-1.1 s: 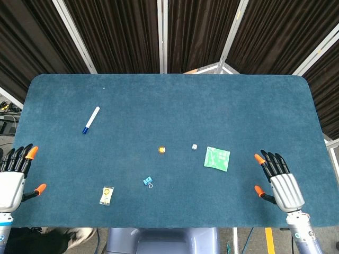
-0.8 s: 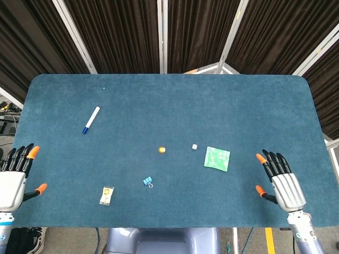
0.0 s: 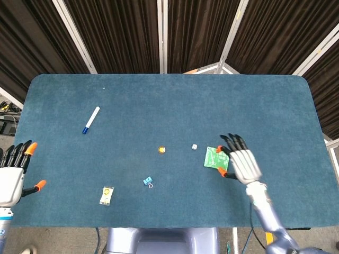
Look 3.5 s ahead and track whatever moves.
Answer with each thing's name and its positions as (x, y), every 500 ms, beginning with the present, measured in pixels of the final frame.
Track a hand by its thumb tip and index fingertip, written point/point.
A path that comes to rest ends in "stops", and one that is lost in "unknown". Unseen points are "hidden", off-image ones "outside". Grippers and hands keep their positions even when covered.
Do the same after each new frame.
right hand: (219, 168)/(218, 151) (194, 157)/(192, 139) (194, 152)/(193, 140) (194, 151)/(194, 141) (194, 151)/(193, 144) (192, 149)/(192, 143) (192, 144)/(191, 136) (196, 143)/(193, 130)

